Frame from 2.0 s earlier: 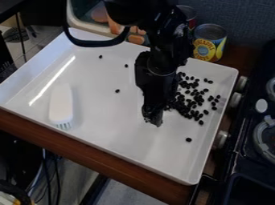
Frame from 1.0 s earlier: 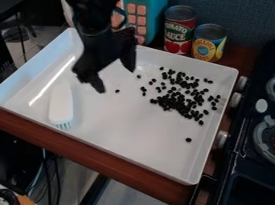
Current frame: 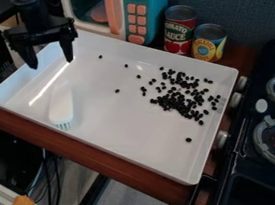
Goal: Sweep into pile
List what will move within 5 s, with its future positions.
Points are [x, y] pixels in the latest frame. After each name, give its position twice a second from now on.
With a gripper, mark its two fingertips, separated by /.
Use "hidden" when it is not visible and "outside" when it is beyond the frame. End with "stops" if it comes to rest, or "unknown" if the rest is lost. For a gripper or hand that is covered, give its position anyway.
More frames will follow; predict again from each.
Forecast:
black robot gripper: [35, 69]/[70, 62] [33, 73]/[69, 65] [33, 74]/[68, 66] [33, 74]/[68, 66] [33, 74]/[68, 66] [33, 74]/[68, 66] [33, 74]/[68, 66] [33, 74]/[69, 66] [41, 81]/[75, 72] [44, 88]/[79, 82] [42, 90]/[78, 86]

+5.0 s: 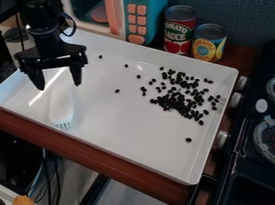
white scrub brush: [61, 106] [61, 106] [61, 106] [61, 105] [70, 104] [88, 103] [111, 101] [133, 98] [152, 96] [172, 93] [179, 81]
pile of black beans: [182, 95] [182, 95] [182, 95] [182, 95] [182, 95] [182, 95] [182, 95] [184, 95] [188, 95] [191, 95] [193, 95]
black robot gripper: [42, 90]/[78, 86] [36, 95]/[71, 90] [44, 110]/[76, 104] [47, 113]/[76, 106] [57, 113]/[85, 106] [76, 112]/[103, 104] [100, 111]/[127, 102] [122, 109]/[149, 100] [142, 106]/[169, 97] [162, 102]/[189, 93] [168, 92]/[196, 78]

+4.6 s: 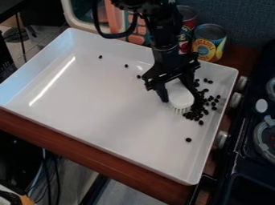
white scrub brush: [176, 92] [179, 78] [182, 64] [154, 96] [146, 119] [153, 136] [165, 141] [174, 134] [183, 116] [189, 99] [191, 88]
pile of black beans: [192, 95] [193, 95] [194, 94] [194, 94] [194, 94] [194, 94] [194, 94] [194, 94] [195, 93] [195, 88] [195, 84]
black robot gripper: [166, 102]/[193, 93] [168, 89]/[196, 74] [170, 76]/[199, 56] [150, 114]/[173, 90] [143, 139]/[164, 115] [150, 154]/[169, 131] [164, 159]/[182, 135] [175, 151]/[190, 127] [184, 131]/[195, 109] [191, 113]/[201, 92] [193, 103]/[203, 82]

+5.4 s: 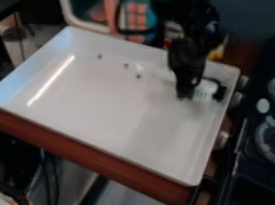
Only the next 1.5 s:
white scrub brush: [188, 83] [154, 51] [106, 56] [80, 39]
black robot gripper: [189, 99]/[199, 78] [153, 66]/[168, 46] [100, 68]/[124, 58] [68, 42]/[93, 48]

